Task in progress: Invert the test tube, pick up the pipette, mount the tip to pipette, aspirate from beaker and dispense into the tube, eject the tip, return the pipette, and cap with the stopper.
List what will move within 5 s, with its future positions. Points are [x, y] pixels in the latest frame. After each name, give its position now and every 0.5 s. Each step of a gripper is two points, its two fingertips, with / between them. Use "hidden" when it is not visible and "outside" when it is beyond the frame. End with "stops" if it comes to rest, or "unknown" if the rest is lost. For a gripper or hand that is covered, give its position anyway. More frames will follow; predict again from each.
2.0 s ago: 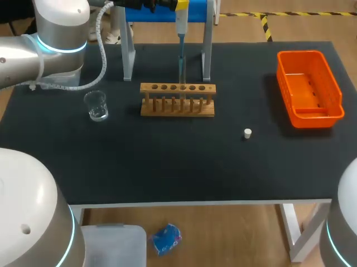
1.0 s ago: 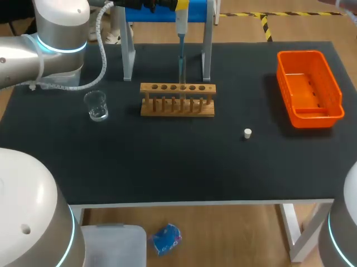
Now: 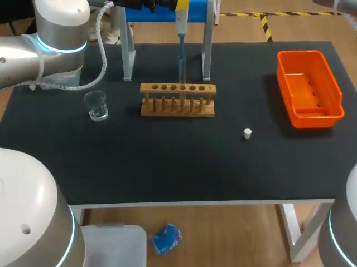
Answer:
robot's right gripper: outside outside outside outside outside outside outside [230, 23]/[230, 5] [218, 60]/[219, 42] [203, 70]/[204, 52] [202, 70]/[202, 52]

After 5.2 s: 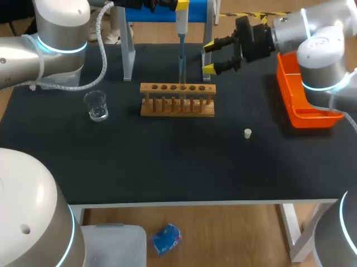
white and blue pipette: [182, 13] [183, 12] [184, 10] [184, 8] [185, 5] [186, 4] [187, 2] [188, 1] [166, 2] [156, 14] [158, 32]
clear pipette tip: [181, 69] [182, 68] [182, 66] [182, 64] [183, 61] [183, 59] [184, 54] [185, 49] [161, 56] [152, 74] [154, 92]
robot's left gripper: outside/[188, 2] outside/[190, 1] outside outside outside outside outside outside outside [158, 9]/[160, 14] [161, 15]/[163, 21]

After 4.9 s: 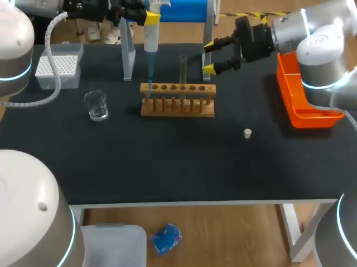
white and blue pipette: [152, 27] [181, 55] [182, 62] [182, 63] [183, 67] stops
clear pipette tip: [150, 89] [173, 106] [178, 110] [178, 111] [178, 115] stops
robot's left gripper: [157, 11]/[159, 17] [188, 39]/[190, 46] [188, 48]/[189, 55] [187, 49]/[189, 55] [187, 52]/[190, 59] stops
robot's right gripper: [201, 69]/[202, 51] [201, 70]/[202, 51] [201, 70]/[202, 51] [201, 70]/[202, 51] [201, 70]/[202, 51] [210, 71]/[207, 51] [228, 91]/[223, 69] [210, 96]/[206, 72] [210, 95]/[206, 70] [189, 87]/[184, 64] [181, 81]/[175, 60]

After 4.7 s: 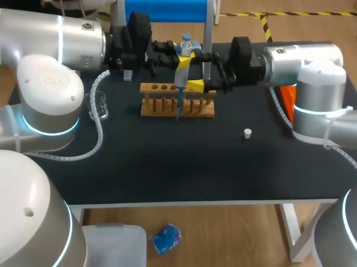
white and blue pipette: [184, 66] [184, 66] [184, 66] [184, 66] [183, 65] [183, 64] [183, 64] [186, 63] [216, 60] [264, 54] [313, 50]
clear pipette tip: [178, 114] [178, 114] [178, 114] [178, 114] [177, 113] [177, 112] [177, 113] [182, 114] [208, 112] [249, 105] [292, 98]
robot's left gripper: [188, 52]/[190, 58] [188, 52]/[190, 58] [188, 52]/[190, 58] [188, 51]/[190, 58] [187, 51]/[189, 57] [187, 51]/[190, 57] [187, 50]/[190, 57] [185, 45]/[193, 65] stops
robot's right gripper: [185, 83]/[179, 62] [177, 82]/[172, 61] [174, 80]/[169, 59] [173, 74]/[170, 62] [171, 73]/[169, 66] [171, 73]/[169, 67] [171, 73]/[170, 66] [172, 71]/[170, 65] [202, 72]/[200, 66] [268, 60]/[265, 53] [318, 56]/[314, 49]

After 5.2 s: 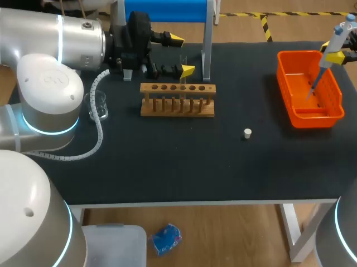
white and blue pipette: [333, 48] [342, 53] [341, 57] stops
clear pipette tip: [310, 95] [318, 95] [317, 100] stops
robot's left gripper: [184, 43]/[194, 67] [184, 43]/[194, 67] [184, 43]/[194, 67] [184, 43]/[194, 67] [184, 43]/[194, 67] [197, 30]/[207, 53] outside/[265, 10] outside/[313, 7] outside/[322, 12] [309, 4]/[325, 21] [330, 10]/[337, 20]
robot's right gripper: [323, 57]/[320, 50] [334, 59]/[330, 53] [334, 64]/[330, 58] stops

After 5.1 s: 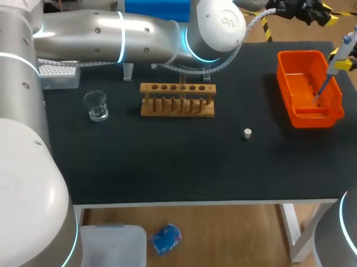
robot's left gripper: [333, 11]/[338, 19] [336, 15]/[336, 15] [341, 18]/[341, 18] [349, 22]/[349, 22] [350, 27]/[350, 27] [349, 29]/[349, 29] [348, 31]/[348, 31] [351, 27]/[351, 27] [352, 32]/[352, 32] [351, 34]/[351, 34] [350, 37]/[350, 37]

